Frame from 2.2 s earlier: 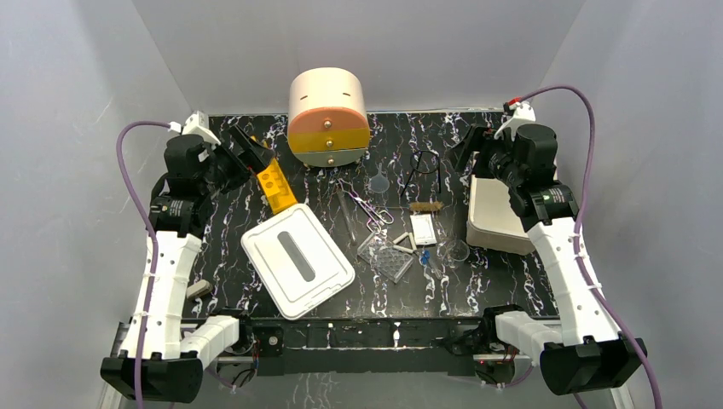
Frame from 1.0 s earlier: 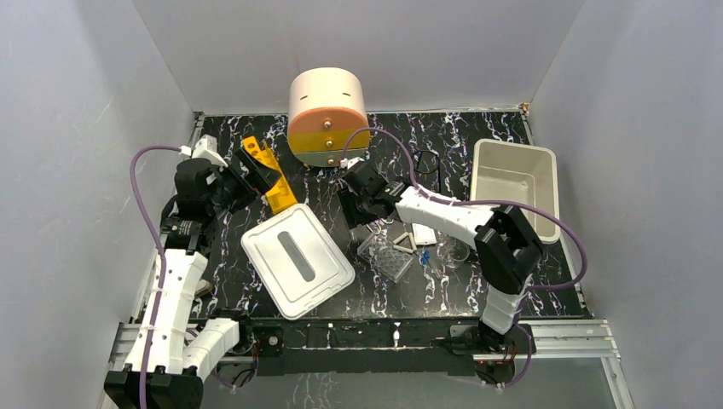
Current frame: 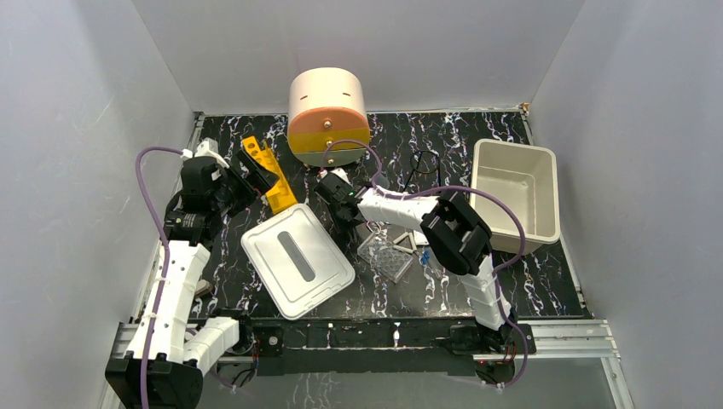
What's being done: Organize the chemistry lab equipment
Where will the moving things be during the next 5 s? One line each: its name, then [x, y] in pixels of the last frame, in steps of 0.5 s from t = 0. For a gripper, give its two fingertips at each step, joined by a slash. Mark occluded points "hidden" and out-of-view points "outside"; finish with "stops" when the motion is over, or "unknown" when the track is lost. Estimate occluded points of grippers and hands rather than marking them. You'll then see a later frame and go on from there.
large glass test tube: [345, 214] [345, 214] [333, 203] [322, 196] [321, 201] [321, 203] [309, 192] [277, 162] [256, 142] hidden hidden
robot's left gripper: [251, 195]/[276, 176] [253, 195]/[278, 176] [268, 186]/[291, 168] [301, 184]/[316, 169] [305, 185]/[315, 174] [307, 180]/[311, 176] [299, 173]/[302, 170] [250, 133]/[256, 131] [241, 111]/[247, 110] [231, 105]/[237, 104] [235, 104]/[240, 102]
robot's right gripper: [345, 226]/[354, 223] [346, 223]/[350, 221] [342, 209]/[346, 207] [322, 208]/[326, 205] [322, 208]/[326, 205] [324, 211]/[328, 208] [320, 217]/[334, 203] [336, 201]/[353, 186] [345, 191]/[363, 178] stops

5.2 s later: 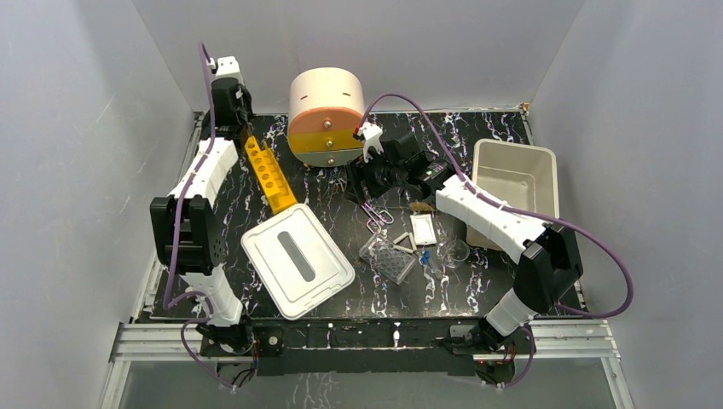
robot's left gripper: [235, 105]/[241, 104] [237, 113]/[243, 112] [240, 125]/[245, 124] [238, 125]/[243, 124] [220, 129]/[251, 120] [198, 116]/[231, 99] [246, 160]/[271, 145] [273, 197]/[291, 179] [278, 201]/[296, 184] [285, 204]/[303, 189] [284, 204]/[303, 188]
robot's right gripper: [344, 195]/[362, 183] [344, 197]/[362, 186] [344, 198]/[362, 186] [345, 200]/[363, 188] [345, 199]/[363, 188] [354, 191]/[375, 181] [371, 202]/[392, 193] [370, 223]/[387, 215] [401, 233]/[413, 230] [421, 261]/[432, 258] [399, 267]/[416, 257]

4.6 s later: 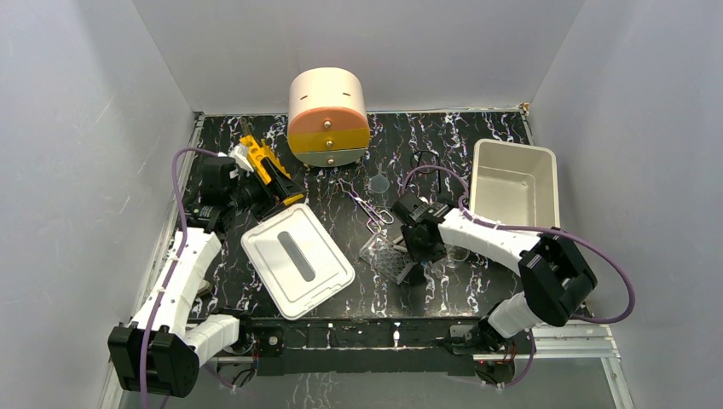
clear plastic tube rack: [386, 258] [371, 249] [347, 234] [334, 223] stops
small blue-capped tube: [429, 269] [429, 269] [429, 269] [429, 269] [429, 269] [429, 269] [429, 269] hidden hidden [389, 217] [376, 208]
robot's left gripper: [284, 204]/[303, 188] [284, 204]/[303, 188] [282, 203]/[301, 188] [281, 203]/[301, 187] [277, 192]/[302, 178] [276, 185]/[302, 174] [278, 186]/[304, 174] [281, 187]/[305, 173] [303, 196]/[325, 179] [354, 205]/[374, 191] [369, 203]/[379, 196]
robot's right gripper: [419, 264]/[432, 260] [396, 265]/[412, 255] [368, 251]/[379, 242] [352, 235]/[364, 228] [390, 233]/[407, 228] [422, 269]/[434, 266] [421, 274]/[430, 272] [418, 271]/[423, 270] [415, 262]/[418, 262] [387, 218]/[390, 217] [377, 212]/[380, 211]

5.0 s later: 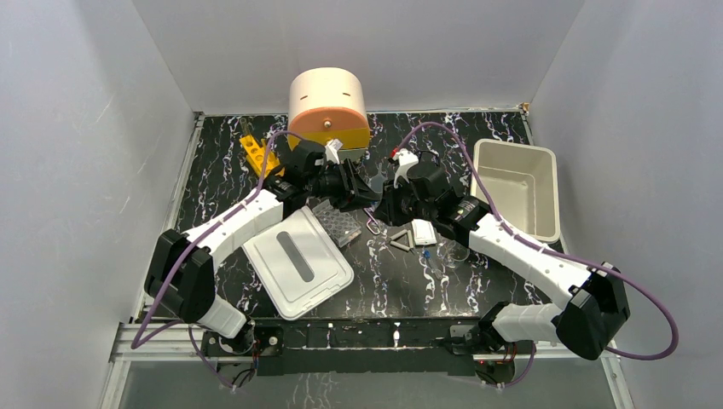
small blue-capped tube: [376, 208] [372, 207] [360, 204] hidden hidden hidden hidden hidden hidden hidden hidden
robot's left gripper: [372, 204]/[379, 199] [374, 206]/[377, 203] [354, 195]/[358, 194] [324, 176]/[328, 176] [325, 174]/[329, 174] [327, 181]/[331, 182] [333, 181]/[337, 181] [333, 186]/[336, 187] [332, 186]/[336, 186] [332, 187]/[336, 187] [316, 184]/[343, 184]
robot's right gripper: [375, 213]/[377, 212] [374, 216]/[376, 215] [371, 219]/[390, 212] [378, 225]/[398, 220] [386, 228]/[407, 224] [392, 231]/[413, 229] [393, 232]/[414, 230] [396, 237]/[418, 235] stops

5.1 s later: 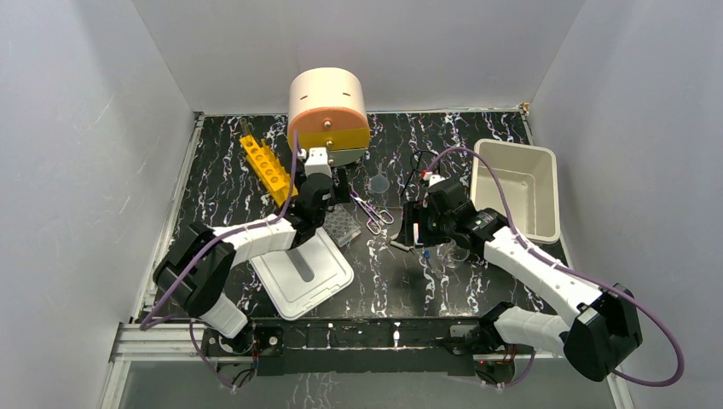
robot's left gripper: [315, 182]/[343, 181] [315, 178]/[345, 171] [319, 186]/[338, 181] [331, 178]/[340, 176] [334, 180]/[337, 179] [334, 182]/[336, 182] [332, 185]/[333, 185] [321, 174]/[341, 171] [309, 166]/[341, 160] stops
robot's right gripper: [399, 238]/[421, 237] [407, 239]/[428, 237] [403, 236]/[424, 234] [399, 236]/[420, 234] [399, 237]/[420, 235] [401, 239]/[421, 237] [402, 240]/[422, 238] [406, 241]/[427, 239] [424, 255]/[440, 254] [424, 258]/[436, 256] [421, 256]/[432, 254]

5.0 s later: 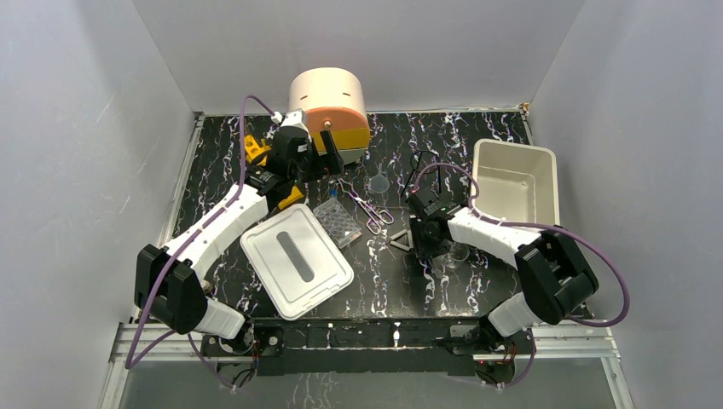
small blue-capped tube: [433, 263] [429, 263] [408, 230] [381, 187] [376, 176] [375, 173] [373, 171] hidden hidden hidden hidden
robot's left gripper: [310, 168]/[341, 160] [307, 167]/[339, 158] [321, 177]/[349, 168] [358, 195]/[377, 191] [376, 192]/[380, 191] [384, 186]/[386, 185] [378, 185]/[380, 185] [371, 195]/[373, 196] [369, 197]/[371, 199] [365, 193]/[375, 201] [313, 181]/[341, 181]
robot's right gripper: [421, 256]/[433, 254] [423, 254]/[427, 253] [405, 223]/[409, 223] [376, 171]/[379, 171] [378, 157]/[380, 157] [376, 158]/[380, 159] [370, 160]/[384, 164] [371, 167]/[378, 171] [372, 170]/[376, 172] [373, 173]/[375, 174] [377, 168]/[380, 168]

